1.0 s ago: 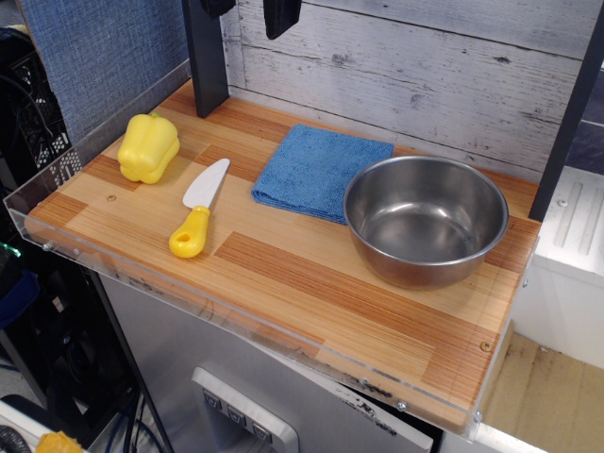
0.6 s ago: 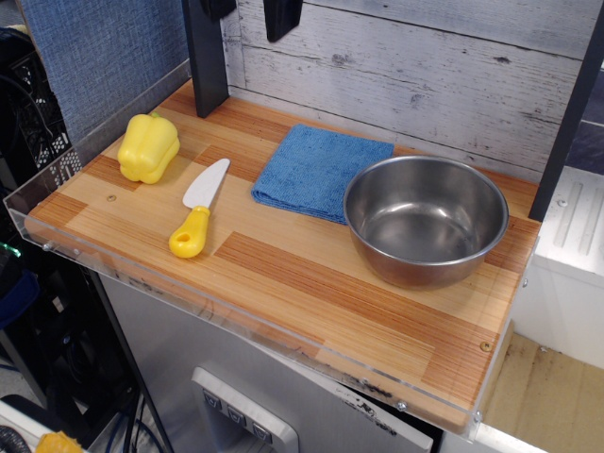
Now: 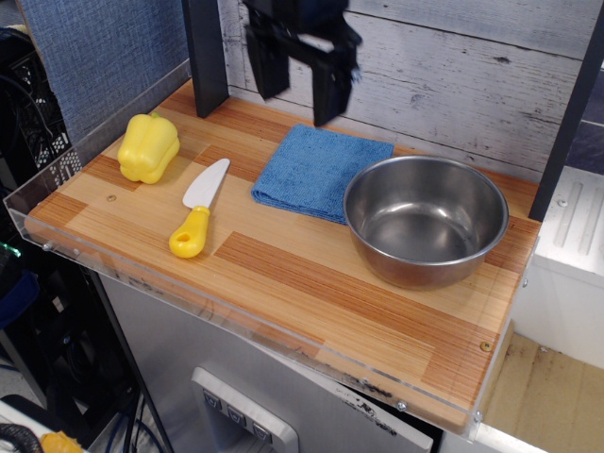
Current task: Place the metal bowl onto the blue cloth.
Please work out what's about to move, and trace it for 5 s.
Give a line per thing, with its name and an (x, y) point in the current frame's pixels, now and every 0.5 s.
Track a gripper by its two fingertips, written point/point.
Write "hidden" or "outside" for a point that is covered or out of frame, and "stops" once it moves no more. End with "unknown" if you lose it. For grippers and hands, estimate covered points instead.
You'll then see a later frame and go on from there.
metal bowl: (425, 222) (425, 222) (425, 222) (432, 217) (439, 212) (394, 177) (315, 122) (321, 134) (339, 143) (337, 147) (332, 149)
black robot gripper: (272, 95)/(327, 122) (312, 162)/(360, 192) (341, 195)/(376, 220) (353, 185)/(379, 202) (366, 175)/(382, 185) (326, 141)/(338, 148) (251, 91)/(263, 98) (259, 107)/(270, 114) (277, 117)/(289, 124) (268, 100)/(289, 110) (250, 66)/(288, 80)

